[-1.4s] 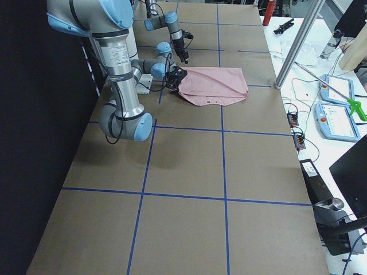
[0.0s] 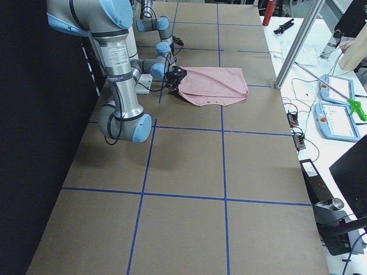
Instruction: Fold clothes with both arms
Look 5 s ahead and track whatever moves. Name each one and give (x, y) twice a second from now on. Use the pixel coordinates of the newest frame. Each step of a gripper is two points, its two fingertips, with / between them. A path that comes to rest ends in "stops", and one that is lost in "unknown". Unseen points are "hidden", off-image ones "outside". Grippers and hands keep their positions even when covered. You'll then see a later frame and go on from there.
robot's left gripper: (173, 69)/(173, 69) (172, 62)/(172, 62) (175, 50)/(175, 50) (201, 51)/(202, 51) (211, 56)/(211, 56) (228, 57)/(228, 57) (230, 53)/(233, 55) (227, 37)/(228, 39) (226, 6)/(225, 9) outside outside
robot's right gripper: (177, 91)/(177, 91) (176, 89)/(176, 89) (180, 79)/(180, 79) (209, 80)/(209, 80) (219, 84)/(219, 84) (234, 94)/(234, 94) (247, 93)/(243, 101) (256, 110)/(253, 123) (263, 137)/(265, 154) (237, 155)/(241, 174) (225, 156)/(228, 175)

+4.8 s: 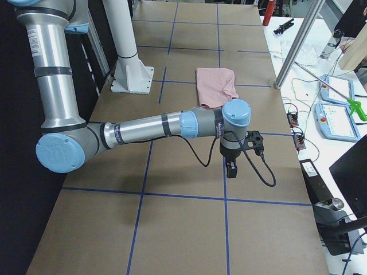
robot's right gripper: (227, 156)/(230, 176) (224, 155)/(227, 175) (222, 156)/(225, 176) (220, 153)/(223, 172) (217, 154)/(221, 172) (215, 155)/(219, 173) stops

